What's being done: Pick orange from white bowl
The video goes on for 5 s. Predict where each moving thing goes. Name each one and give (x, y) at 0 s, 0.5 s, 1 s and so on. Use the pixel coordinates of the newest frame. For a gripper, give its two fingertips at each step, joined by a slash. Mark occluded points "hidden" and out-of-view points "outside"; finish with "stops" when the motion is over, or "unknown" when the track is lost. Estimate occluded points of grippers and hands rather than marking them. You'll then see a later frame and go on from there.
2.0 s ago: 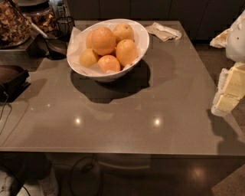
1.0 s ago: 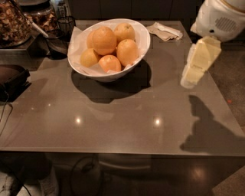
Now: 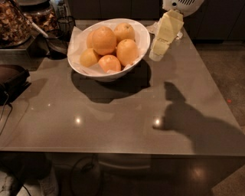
robot gripper: (155, 59)/(155, 48) (138, 50)/(140, 40) (126, 46)/(128, 36) (115, 43)/(118, 33) (105, 42)/(108, 32) (103, 43)/(106, 33) (101, 44)/(105, 34) (100, 45)/(104, 35) (99, 46)/(103, 36) (99, 47)/(103, 37) (100, 49)/(104, 39)

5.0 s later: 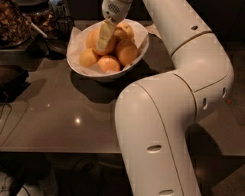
large orange: (104, 41) (104, 41) (104, 41) (103, 39) (100, 34) (96, 26) (97, 25) (102, 33) (104, 31) (105, 36) (104, 40)
robot gripper: (100, 49)/(104, 39) (101, 50)/(105, 40) (101, 50)/(105, 41) (101, 48)/(104, 39) (97, 44)/(101, 35) (94, 38)/(98, 28) (95, 37)/(98, 27) (99, 46)/(102, 35) (99, 46)/(102, 33) (99, 51)/(102, 38) (97, 56)/(100, 42)

